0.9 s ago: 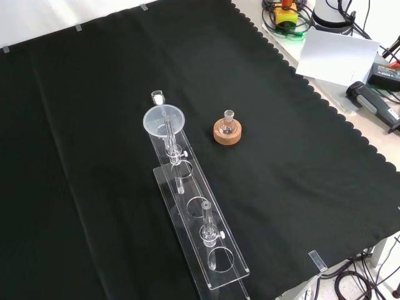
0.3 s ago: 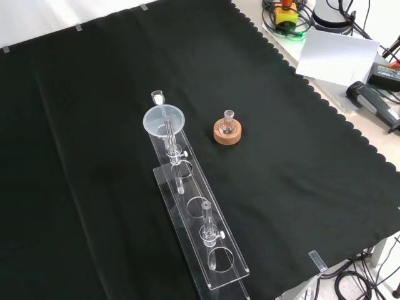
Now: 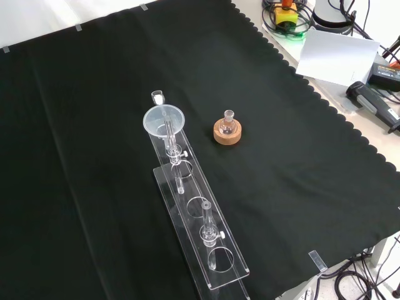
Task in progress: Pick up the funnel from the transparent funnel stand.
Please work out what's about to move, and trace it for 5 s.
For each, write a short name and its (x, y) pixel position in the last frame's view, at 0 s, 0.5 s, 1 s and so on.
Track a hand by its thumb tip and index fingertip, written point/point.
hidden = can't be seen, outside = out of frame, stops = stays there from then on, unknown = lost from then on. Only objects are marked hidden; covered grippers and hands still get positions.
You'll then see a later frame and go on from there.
five-fingered robot hand: outside outside (259, 32)/(184, 6) (241, 54)/(165, 32) (224, 76)/(146, 57) (219, 90)/(143, 77) (217, 103)/(144, 95) (214, 114)/(143, 112) (207, 123)/(135, 122) (199, 130)/(129, 130) (197, 133)/(128, 134)

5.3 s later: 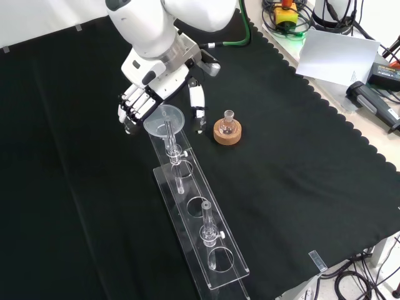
translucent plastic funnel: (164, 123) (164, 123) (164, 123) (164, 123) (165, 122) (167, 121) (169, 110) (171, 99) (174, 88) (180, 76) (186, 63)
five-fingered robot hand: (199, 133)/(132, 134) (196, 134)/(132, 135) (192, 136)/(133, 136) (190, 136)/(134, 136) (189, 135)/(137, 134) (189, 134)/(139, 131) (191, 123)/(141, 120) (192, 112)/(142, 108) (194, 101)/(144, 97) (200, 89)/(150, 84) (205, 76)/(157, 71)

